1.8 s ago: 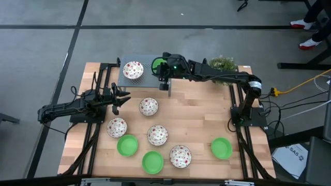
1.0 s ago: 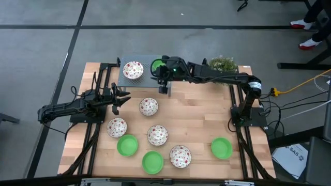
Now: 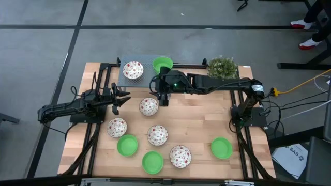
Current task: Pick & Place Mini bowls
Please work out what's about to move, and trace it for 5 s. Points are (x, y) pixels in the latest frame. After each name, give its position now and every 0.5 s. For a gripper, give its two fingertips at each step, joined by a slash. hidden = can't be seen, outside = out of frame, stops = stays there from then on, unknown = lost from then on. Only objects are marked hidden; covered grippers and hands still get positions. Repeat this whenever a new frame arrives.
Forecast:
white floral patterned bowl: (180, 157) (180, 157) (180, 157) (180, 157) (180, 157) (180, 157) (180, 157) (180, 158) (180, 156) (179, 150) (179, 148)
robot's right gripper: (150, 92)/(151, 81) (148, 105)/(151, 94) (152, 130)/(156, 121) (167, 145)/(172, 136) (178, 154)/(184, 147) (182, 153)/(188, 145) (185, 151)/(189, 146) (186, 149)/(186, 149) (186, 148)/(187, 148) (185, 139)/(185, 139) (184, 138)/(184, 138)

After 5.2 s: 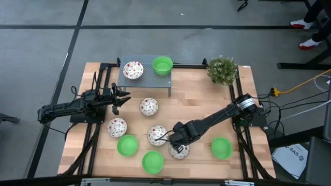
white floral patterned bowl: (179, 148) (179, 148) (179, 147) (178, 143) (178, 137) (177, 131) (160, 105) (157, 80) (156, 58) (159, 50) (160, 51)
robot's right gripper: (184, 140)/(185, 138) (179, 147)/(184, 141) (178, 162)/(180, 154) (179, 161)/(180, 156) (177, 153)/(177, 153) (172, 140)/(172, 139) (158, 115)/(158, 115) (153, 88)/(153, 88) (155, 69)/(155, 69) (158, 59)/(158, 59) (159, 62)/(159, 61)

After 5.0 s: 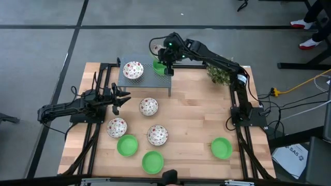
white floral patterned bowl: (160, 51) (159, 51) (147, 58) (135, 66) stops
robot's right gripper: (159, 62)/(159, 61) (156, 63)/(156, 62) (144, 69)/(144, 68) (138, 76)/(138, 75) (138, 75)/(138, 73) (139, 74)/(138, 72) (139, 74)/(138, 71) (139, 76)/(138, 70) (138, 77)/(138, 71) (138, 76)/(139, 71) (136, 74)/(137, 70)

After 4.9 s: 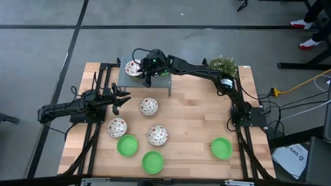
robot's right gripper: (137, 75)/(138, 71) (135, 75)/(136, 70) (130, 93)/(130, 87) (130, 119)/(130, 112) (136, 145)/(137, 138) (152, 159)/(152, 153) (158, 170)/(157, 164) (164, 176)/(160, 171) (162, 174)/(158, 169) (161, 172)/(160, 171) (159, 176)/(159, 176)

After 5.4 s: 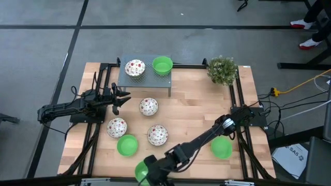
green plastic bowl: (147, 173) (139, 150) (135, 121) (140, 91) (153, 71) (163, 56) (164, 58) (165, 60) (164, 63) stops
robot's right gripper: (151, 184)/(151, 183) (140, 167)/(140, 167) (132, 134)/(132, 134) (135, 90)/(135, 90) (146, 65)/(146, 65) (161, 68)/(161, 68) (163, 67)/(163, 66) (162, 67)/(162, 67) (160, 70)/(160, 69) (159, 70)/(160, 66) (160, 70)/(160, 69)

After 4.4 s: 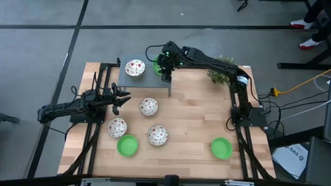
robot's right gripper: (159, 71)/(160, 67) (160, 69)/(160, 68) (157, 67)/(157, 67) (151, 76)/(151, 74) (153, 83)/(153, 81) (151, 95)/(151, 93) (154, 127)/(154, 125) (160, 147)/(161, 140) (164, 146)/(164, 139) (164, 138)/(163, 133) (159, 140)/(159, 139)

